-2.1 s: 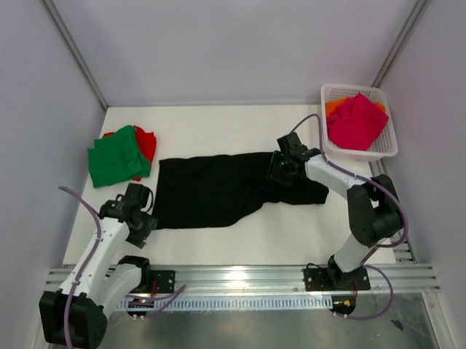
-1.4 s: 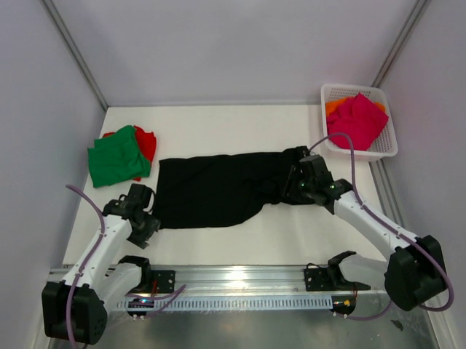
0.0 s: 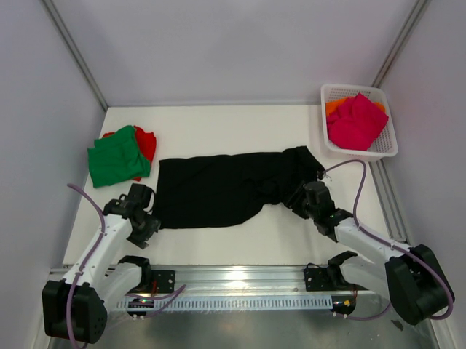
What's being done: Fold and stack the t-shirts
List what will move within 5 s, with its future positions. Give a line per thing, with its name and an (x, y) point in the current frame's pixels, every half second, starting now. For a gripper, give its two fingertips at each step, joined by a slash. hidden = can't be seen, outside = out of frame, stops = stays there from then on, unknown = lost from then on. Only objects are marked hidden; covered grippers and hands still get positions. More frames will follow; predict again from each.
robot's right gripper: (283, 200)/(291, 205) (281, 200)/(289, 205) (279, 195)/(287, 200) (275, 195)/(283, 200) (274, 195)/(282, 200) (272, 196)/(280, 201) (268, 194)/(277, 199) (270, 192)/(279, 197) (273, 197)/(282, 202) (274, 199)/(280, 202) (276, 200)/(276, 200)

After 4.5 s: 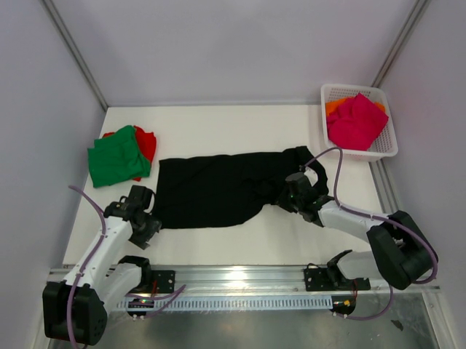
black t-shirt: (234, 187) (234, 187) (234, 187) (234, 187) (234, 187) (234, 187) (234, 187) (234, 187) (235, 185) (238, 182) (246, 172)
robot's left gripper: (148, 244)/(156, 232) (148, 244)/(156, 232) (148, 243)/(156, 231) (151, 246)/(158, 235) (151, 251)/(159, 240) (145, 238)/(152, 225) (145, 239)/(152, 226) (147, 230)/(154, 218) (151, 222)/(151, 222) (148, 196)/(148, 196) (144, 181)/(144, 181)
robot's right gripper: (275, 199)/(278, 201) (276, 200)/(276, 200) (274, 189)/(274, 189) (273, 179)/(273, 179) (272, 179)/(272, 179) (273, 179)/(273, 179) (274, 178)/(274, 178) (275, 178)/(275, 178) (276, 177)/(276, 177) (283, 159)/(283, 159) (301, 141)/(301, 141)

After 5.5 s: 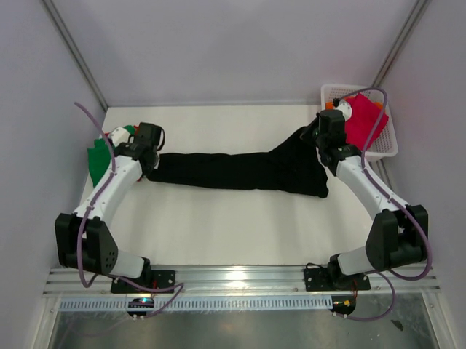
robot's left gripper: (142, 168)/(142, 168) (143, 146)/(143, 146) (146, 149)/(146, 149) (148, 149)/(148, 149) (144, 151)/(144, 151) (147, 147)/(147, 147) (153, 143)/(153, 143) (156, 146)/(156, 146) (155, 151)/(169, 145) (153, 150)/(168, 144) (150, 152)/(166, 146)
robot's right gripper: (304, 130)/(304, 130) (304, 127)/(304, 127) (313, 130)/(313, 130) (314, 135)/(314, 135) (320, 136)/(320, 136) (319, 139)/(319, 139) (320, 142)/(320, 142) (321, 143)/(321, 143) (319, 143)/(319, 143) (315, 143)/(324, 150) (312, 151)/(321, 158)

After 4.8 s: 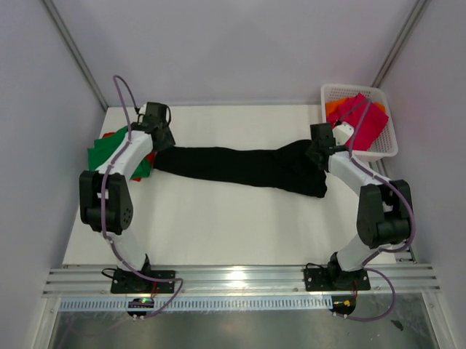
black t-shirt: (249, 167) (249, 167) (249, 167) (249, 167) (249, 167) (249, 167) (249, 167) (250, 167) (253, 172) (260, 178) (260, 178)
robot's left gripper: (151, 151)/(167, 145) (153, 154)/(169, 148) (165, 167)/(180, 161) (179, 183)/(193, 176) (176, 143)/(190, 134) (170, 154)/(186, 144) (164, 158)/(179, 148) (158, 164)/(173, 154) (153, 162)/(169, 152) (157, 159)/(175, 150) (163, 150)/(180, 141)
robot's right gripper: (315, 153)/(324, 160) (283, 150)/(294, 154) (270, 164)/(280, 167) (260, 156)/(270, 159) (227, 146)/(236, 147) (196, 159)/(204, 160) (193, 158)/(201, 159) (200, 160)/(209, 161) (211, 177)/(220, 178) (216, 211)/(224, 210) (218, 208)/(227, 205)

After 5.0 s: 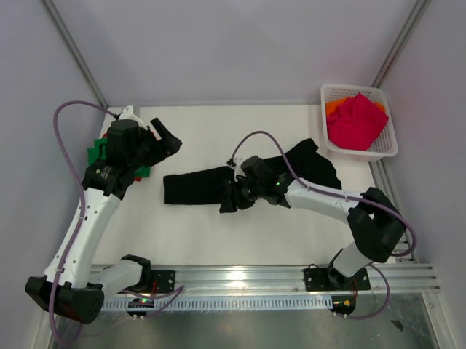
black t-shirt: (260, 178) (260, 178) (260, 178) (266, 187) (272, 197) (273, 202) (271, 205) (267, 207) (269, 205) (270, 203) (270, 200)
robot's left gripper: (163, 150)/(180, 141) (155, 151)/(173, 141) (146, 157)/(165, 147) (147, 158)/(166, 148) (154, 150)/(174, 141) (160, 144)/(178, 135) (165, 150)/(182, 141) (159, 152)/(177, 144) (153, 157)/(172, 148) (152, 156)/(170, 147) (143, 156)/(163, 147)
robot's right gripper: (221, 211)/(229, 208) (183, 187)/(191, 185) (183, 191)/(192, 189) (195, 212)/(203, 209) (224, 246)/(230, 242) (216, 233)/(223, 227) (263, 172)/(275, 173) (294, 175)/(304, 178) (313, 165)/(322, 171) (304, 167)/(313, 171) (287, 159)/(297, 163)

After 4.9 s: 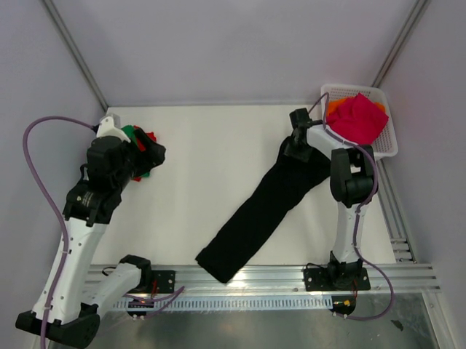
black t-shirt: (271, 201) (259, 198) (252, 196) (252, 196) (252, 196) (251, 195) (244, 188) (237, 181) (233, 177) stops
robot's left gripper: (144, 156)/(164, 147) (139, 155)/(159, 146) (130, 164)/(150, 154) (131, 170)/(151, 160) (137, 171)/(156, 161) (139, 169)/(158, 159) (137, 167)/(157, 156) (137, 165)/(158, 155) (142, 166)/(162, 156) (140, 166)/(160, 155) (136, 166)/(157, 156)
robot's right gripper: (289, 160)/(298, 163) (254, 150)/(263, 152) (217, 147)/(225, 147) (241, 148)/(251, 149) (254, 178)/(265, 179) (252, 194)/(262, 196) (228, 172)/(237, 173) (221, 175)/(230, 174) (238, 134)/(248, 135) (253, 147)/(263, 149) (252, 143)/(261, 145)

